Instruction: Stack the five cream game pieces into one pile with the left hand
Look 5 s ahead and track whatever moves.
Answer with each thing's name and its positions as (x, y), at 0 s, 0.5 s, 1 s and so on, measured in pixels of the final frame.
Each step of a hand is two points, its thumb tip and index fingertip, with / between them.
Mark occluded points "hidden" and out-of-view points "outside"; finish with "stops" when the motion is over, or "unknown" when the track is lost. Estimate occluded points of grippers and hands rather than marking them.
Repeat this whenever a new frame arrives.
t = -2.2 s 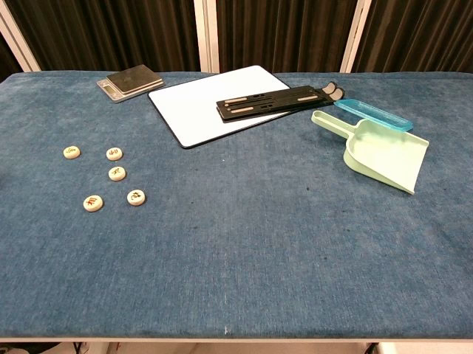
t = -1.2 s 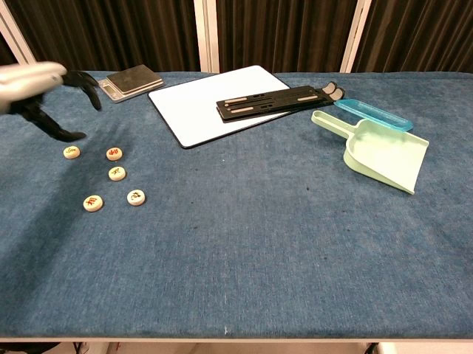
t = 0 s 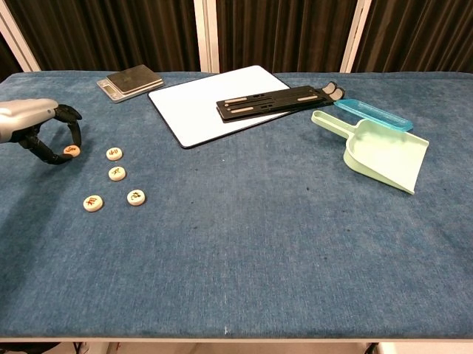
cream round game piece with dark character: (72, 151) (82, 146) (108, 143) (112, 145) (112, 147) stops
left five-fingered robot hand: (70, 156)/(78, 145) (81, 152)/(88, 139) (106, 148)/(114, 136) (112, 151)/(119, 139) (112, 152)/(118, 140) (112, 154)/(117, 142) (111, 156)/(119, 141) (114, 164)/(127, 144) (117, 173)/(132, 152) (114, 179)/(125, 161) (114, 179)/(124, 165)

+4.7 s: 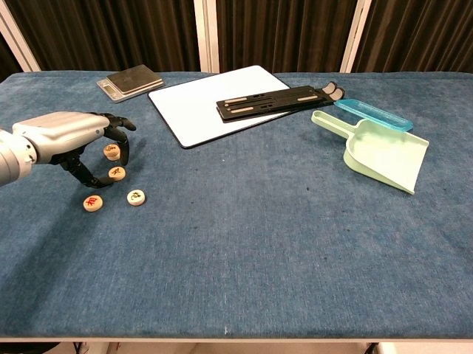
cream round game piece with dark character: (117, 173) (118, 172) (109, 152) (106, 142) (109, 144) stops
left five-fingered robot hand: (112, 180)/(123, 164) (115, 178)/(124, 165) (106, 158)/(114, 146) (103, 148)/(110, 135) (106, 150)/(112, 137) (106, 151)/(112, 138) (105, 153)/(112, 139) (105, 153)/(112, 139) (90, 147)/(99, 128) (72, 190)/(84, 167) (85, 209)/(98, 186)

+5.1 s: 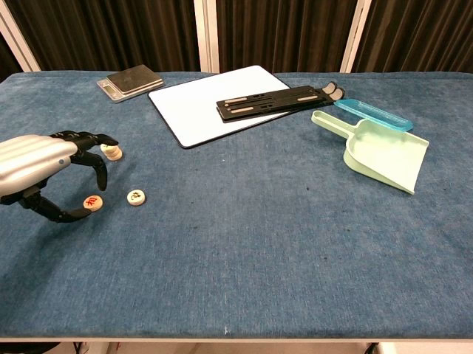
cream round game piece with red character: (92, 203) (92, 203) (94, 177) (109, 138) (112, 136) (109, 138) (106, 141) (106, 143) (106, 143) (106, 143) hidden
left five-fingered robot hand: (89, 211)/(102, 189) (88, 210)/(101, 192) (88, 185)/(99, 168) (104, 145)/(112, 130) (109, 142)/(114, 129) (106, 145)/(111, 131) (102, 148)/(107, 133) (102, 148)/(112, 129) (96, 158)/(115, 130) (121, 197)/(140, 170) (132, 205)/(147, 184)

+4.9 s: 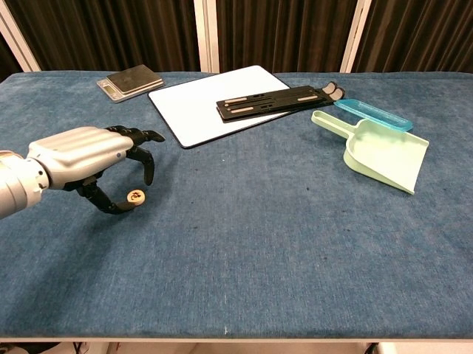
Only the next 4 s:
cream round game piece with dark character: (136, 197) (136, 196) (133, 188) (121, 154) (108, 129) (105, 133) (104, 135) stops
left five-fingered robot hand: (133, 205)/(148, 184) (130, 205)/(143, 185) (127, 196)/(140, 179) (117, 161)/(126, 146) (105, 136)/(112, 122) (102, 140)/(108, 126) (102, 141)/(106, 128) (99, 142)/(105, 127) (96, 139)/(106, 120)

